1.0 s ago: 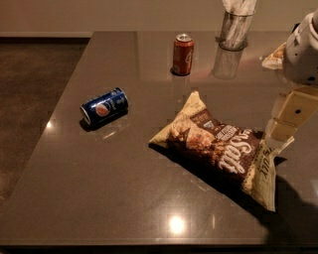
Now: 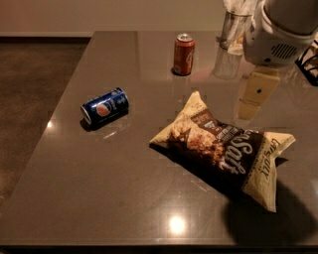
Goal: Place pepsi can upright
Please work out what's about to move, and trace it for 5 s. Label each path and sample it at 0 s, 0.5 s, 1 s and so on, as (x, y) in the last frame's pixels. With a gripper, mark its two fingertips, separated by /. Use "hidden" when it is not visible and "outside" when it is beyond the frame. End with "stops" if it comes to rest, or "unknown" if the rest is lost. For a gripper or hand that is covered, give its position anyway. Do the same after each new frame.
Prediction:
blue Pepsi can: (104, 106) (104, 106) (104, 106) (104, 106) (104, 106) (104, 106) (104, 106) (105, 106) (107, 105) (106, 96) (104, 87)
robot gripper: (241, 125)/(229, 54) (213, 116)/(199, 49) (181, 109)/(166, 47) (156, 111)/(137, 53) (132, 116)/(110, 64) (118, 122)/(95, 76) (111, 130)/(86, 87) (107, 131)/(91, 97) (103, 125)/(95, 99) (99, 113)/(95, 87) (93, 101)/(91, 74)

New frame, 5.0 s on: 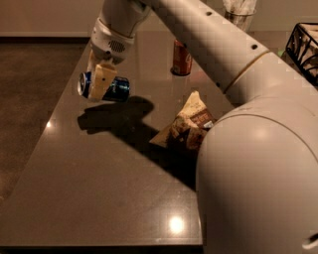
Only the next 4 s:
blue Pepsi can: (104, 87) (102, 85) (99, 84) (93, 82) (95, 82) (99, 83) (103, 84) (105, 84) (108, 83)
robot gripper: (93, 101)/(91, 74) (88, 95)/(88, 70) (82, 92)/(83, 68) (75, 86)/(78, 65) (77, 84)/(82, 65) (81, 84)/(87, 66) (85, 83)/(92, 67) (89, 82)/(96, 67) (92, 82)/(100, 67)

